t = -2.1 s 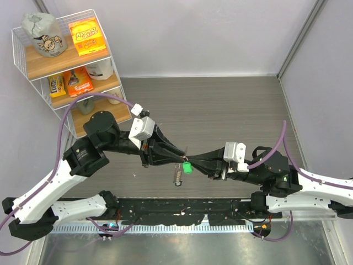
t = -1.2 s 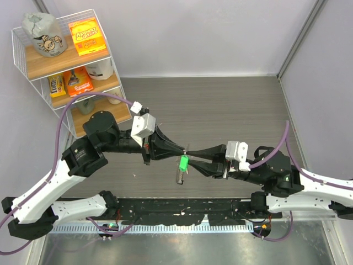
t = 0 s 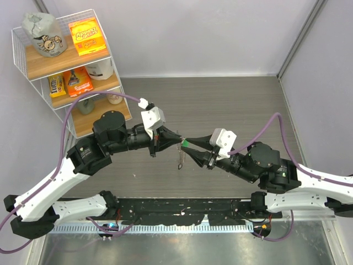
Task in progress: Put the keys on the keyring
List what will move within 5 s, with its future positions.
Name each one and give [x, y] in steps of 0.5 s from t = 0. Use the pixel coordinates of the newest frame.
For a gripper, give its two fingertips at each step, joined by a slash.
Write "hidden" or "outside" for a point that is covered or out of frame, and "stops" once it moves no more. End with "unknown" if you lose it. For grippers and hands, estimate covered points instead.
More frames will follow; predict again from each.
large metal keyring: [180, 151] [182, 156] [179, 156] [185, 168] [192, 187] stops
key with green tag: [185, 145] [185, 149] [184, 149] [187, 168] [191, 199] stops
robot's left gripper: [182, 139]/[182, 139] [181, 142]/[181, 142] [179, 144]/[179, 144] [176, 147]/[176, 147] [177, 147]/[177, 147] [179, 147]/[179, 147] [171, 148]/[175, 153] [164, 152]/[171, 159] stops
robot's right gripper: [182, 147]/[186, 139] [183, 141]/[184, 139] [183, 140]/[183, 140] [185, 143]/[186, 142] [195, 145]/[198, 141] [199, 160]/[207, 153] [200, 181]/[208, 175] [206, 175]/[214, 172] [206, 177]/[213, 175] [207, 179]/[212, 178] [207, 178]/[207, 178]

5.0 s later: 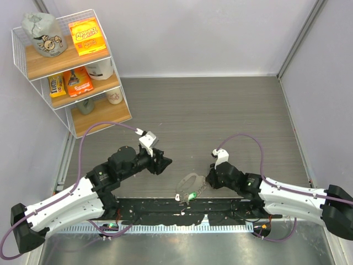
large metal keyring: [191, 186] [193, 179] [195, 171] [190, 178] [190, 180] [189, 180] [192, 181] [196, 182] [198, 183] [199, 184] [202, 182]
key with green tag: [190, 198] [179, 188] [168, 178] stops
robot's left gripper: [164, 153]/[172, 160] [167, 156]/[174, 164] [167, 159]/[173, 168] [167, 159]/[171, 170] [166, 158]/[171, 168] [160, 165]/[169, 169] [163, 170]/[175, 174] [171, 171]/[177, 173] [168, 168]/[178, 172] [169, 172]/[178, 176] [168, 171]/[177, 175]
robot's right gripper: [207, 179]/[207, 179] [204, 173]/[204, 172] [197, 167]/[197, 167] [192, 170]/[192, 170] [191, 175]/[191, 175] [198, 172]/[198, 172] [204, 174]/[204, 174] [204, 175]/[204, 174] stops

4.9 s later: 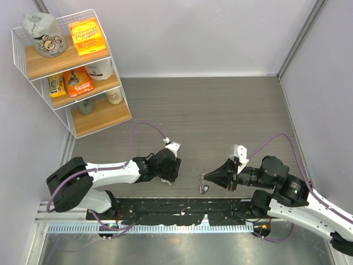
large metal keyring: [202, 182] [202, 183] [197, 185] [200, 182] [203, 179] [206, 176] [210, 176] stops
key with green tag: [168, 178] [168, 179] hidden hidden hidden [187, 195] [187, 195] [187, 196] [188, 190] [187, 171] hidden
robot's left gripper: [169, 171]/[177, 175] [167, 172]/[175, 175] [172, 172]/[173, 173] [171, 160]/[183, 170] [170, 165]/[182, 174] [179, 182]/[187, 193] [188, 195]/[188, 195] [189, 193]/[189, 193] [191, 183]/[191, 183] [185, 162]/[185, 162] [174, 159]/[177, 160]
robot's right gripper: [204, 177]/[204, 177] [204, 177]/[204, 177] [203, 177]/[203, 177] [204, 177]/[204, 177] [204, 177]/[204, 177] [211, 169]/[211, 169] [213, 169]/[214, 169] stops

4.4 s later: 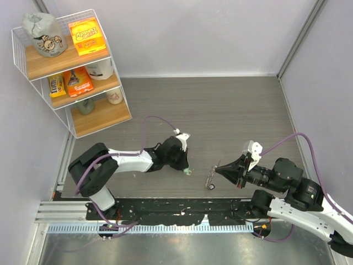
large metal keyring: [212, 176] [212, 176] [212, 177] [212, 177] [211, 178] [210, 178] [208, 181] [206, 185] [201, 192] [197, 190] [194, 189]
key with green tag: [187, 171] hidden hidden hidden hidden [179, 167] [181, 166] [183, 167] [179, 176] [175, 180] [178, 180]
robot's left gripper: [187, 165]/[187, 165] [174, 160]/[176, 161] [175, 162]/[181, 164] [177, 162]/[182, 164] [179, 164]/[182, 165] [180, 166]/[180, 166] [186, 161]/[186, 161] [182, 164]/[182, 164] [177, 175]/[177, 175] [173, 178]/[173, 178] [179, 175]/[179, 175]
robot's right gripper: [215, 169]/[215, 169] [216, 169]/[216, 169] [215, 170]/[215, 170] [215, 171]/[215, 170] [215, 171]/[215, 171] [215, 171]/[215, 171] [215, 172]/[215, 172] [209, 178]/[209, 178] [203, 186]/[203, 186] [199, 184]/[199, 183] [195, 182]/[195, 182]

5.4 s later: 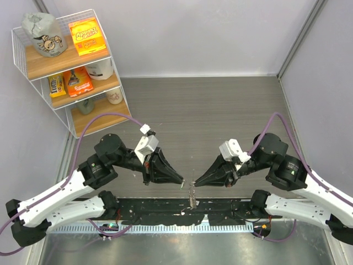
large metal keyring: [192, 191] [188, 190] [188, 190] [187, 191] [187, 191] [187, 192] [185, 193] [184, 194] [183, 196] [182, 197] [179, 196]
key with green tag: [183, 184] [182, 187] [181, 188] [180, 189] [180, 190] stops
robot's right gripper: [194, 183]/[194, 183] [192, 183]/[191, 183] [192, 184]/[192, 184] [191, 185]/[190, 185] [190, 185]/[190, 185] [191, 187]/[191, 186] [189, 187]/[188, 187] [187, 187]/[186, 187] [185, 186]/[184, 186] [182, 185]/[182, 185] [179, 185]/[179, 185]

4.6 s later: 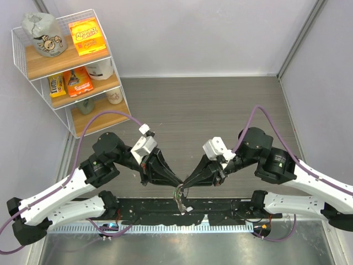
large metal keyring: [181, 198] [178, 195] [174, 193] [179, 189] [191, 191] [194, 186] [215, 173] [207, 180] [209, 181] [210, 181] [213, 181]
key with green tag: [176, 193] [179, 190] [181, 186] [184, 191] [182, 197] [181, 198] [182, 198] [182, 199] stops
robot's left gripper: [181, 185]/[181, 185] [181, 183]/[181, 183] [180, 177]/[180, 177] [177, 176]/[177, 176] [177, 171]/[177, 171] [177, 164]/[178, 168] [168, 185]/[180, 194] [173, 194]/[186, 198] [179, 197]/[192, 201] [181, 198]/[194, 202] [182, 198]/[192, 201]
robot's right gripper: [182, 184]/[182, 184] [177, 185]/[177, 185] [171, 175]/[171, 175] [181, 182]/[181, 182] [190, 183]/[190, 182] [199, 173]/[199, 173] [213, 169]/[213, 168] [213, 171]/[213, 170] [215, 171]/[215, 171] [216, 172]/[216, 172] [218, 172]/[218, 172]

